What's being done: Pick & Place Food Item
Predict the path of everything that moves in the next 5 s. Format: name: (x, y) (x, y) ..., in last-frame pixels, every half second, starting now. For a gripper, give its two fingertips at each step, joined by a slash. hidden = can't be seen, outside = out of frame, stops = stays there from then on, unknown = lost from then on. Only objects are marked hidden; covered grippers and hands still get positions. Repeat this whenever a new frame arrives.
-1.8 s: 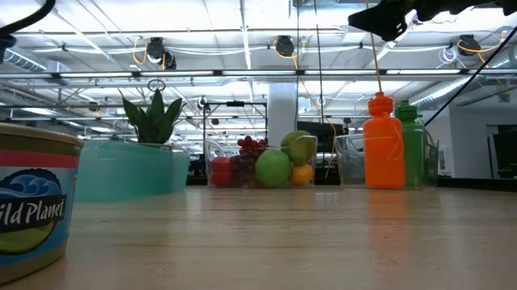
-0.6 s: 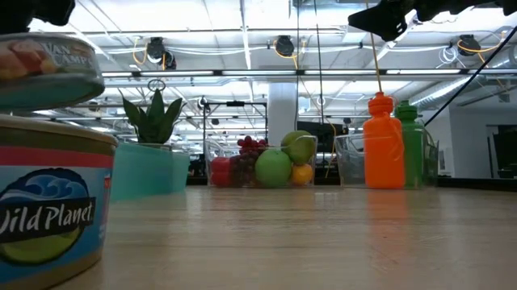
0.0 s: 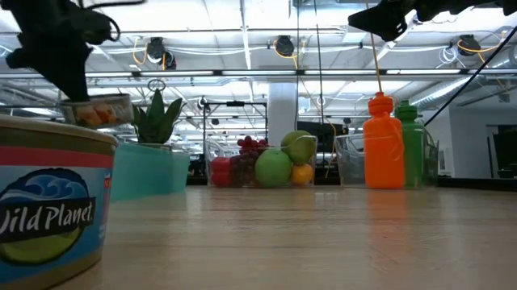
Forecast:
robot's left gripper: (88, 104)/(88, 104) (77, 142)/(77, 142) (70, 167)/(70, 167) (67, 174)/(68, 174) (69, 166)/(81, 164) (111, 79)/(115, 49) outside outside outside (96, 94)/(52, 16) (99, 169)/(58, 137)

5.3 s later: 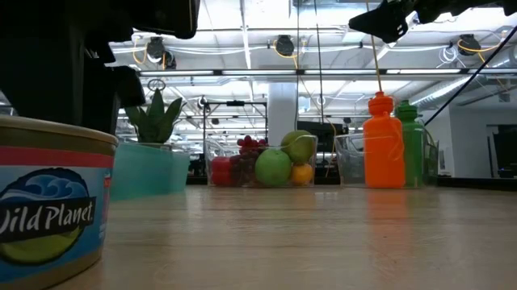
blue Wild Planet tuna can: (28, 205) (31, 205) (59, 206) (129, 93) (154, 117) (165, 181) (170, 180) stops
robot's left gripper: (110, 172)/(82, 152) (109, 168)/(94, 157) (122, 162)/(122, 162) (182, 58)/(182, 58) (165, 41)/(165, 41) (189, 89)/(192, 81) (176, 174)/(180, 188) (171, 176)/(174, 189) (167, 182)/(168, 184) (180, 156)/(180, 156) (163, 138)/(164, 140)

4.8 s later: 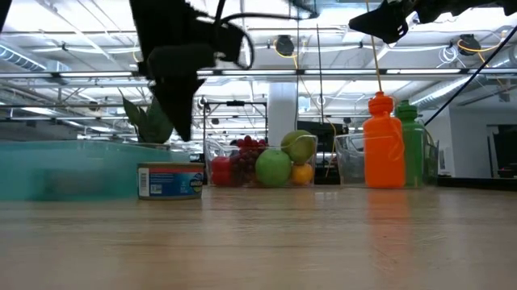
Van Camp's flat can: (78, 183) (78, 183) (78, 183) (78, 183) (78, 183) (78, 183) (78, 183) (78, 183) (82, 182) (90, 182) (100, 181)
blue Wild Planet tuna can: (170, 180) (170, 180) (182, 181) (196, 182) (174, 181) (197, 182) (212, 183) (222, 183) stops
robot's left gripper: (187, 141)/(187, 141) (180, 154)/(190, 158) (182, 178)/(201, 175) (190, 162)/(212, 155) (168, 154)/(193, 150) (209, 166)/(237, 144) (189, 143)/(215, 128) (190, 185)/(218, 170) (188, 190)/(211, 177) (211, 178)/(213, 176) (222, 170)/(222, 170)

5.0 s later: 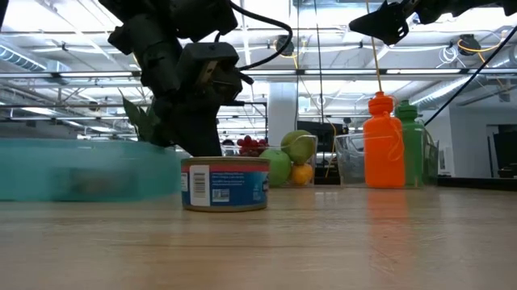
blue Wild Planet tuna can: (225, 184) (231, 137) (198, 60) (136, 86) (105, 134) (104, 144) (104, 150) stops
robot's left gripper: (222, 170)/(222, 170) (238, 138)/(238, 138) (204, 64)/(204, 64) (143, 80)/(143, 80) (110, 116)/(110, 116) (108, 138)/(108, 138) (105, 143)/(105, 143) (100, 150)/(101, 150) (101, 138)/(103, 137) (124, 76)/(124, 73) (112, 20)/(110, 17)
robot's right gripper: (368, 19)/(347, 47) (369, 20)/(347, 48) (369, 21)/(347, 48) (369, 21)/(347, 48) (369, 20)/(347, 48) (368, 19)/(346, 47) (368, 19)/(346, 47) (368, 19)/(346, 47) (368, 18)/(346, 47) (372, 14)/(349, 43) (419, 10)/(390, 38)

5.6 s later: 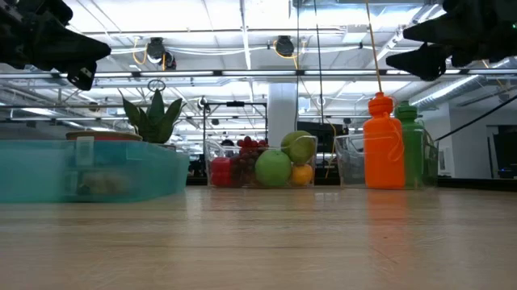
robot's left gripper: (111, 50)/(108, 48) (105, 44)/(101, 41) (103, 41)/(100, 38) (103, 51)/(100, 49) stops
robot's right gripper: (399, 59)/(384, 78) (393, 74)/(383, 86) (406, 78)/(385, 95) (402, 112)/(386, 123) stops

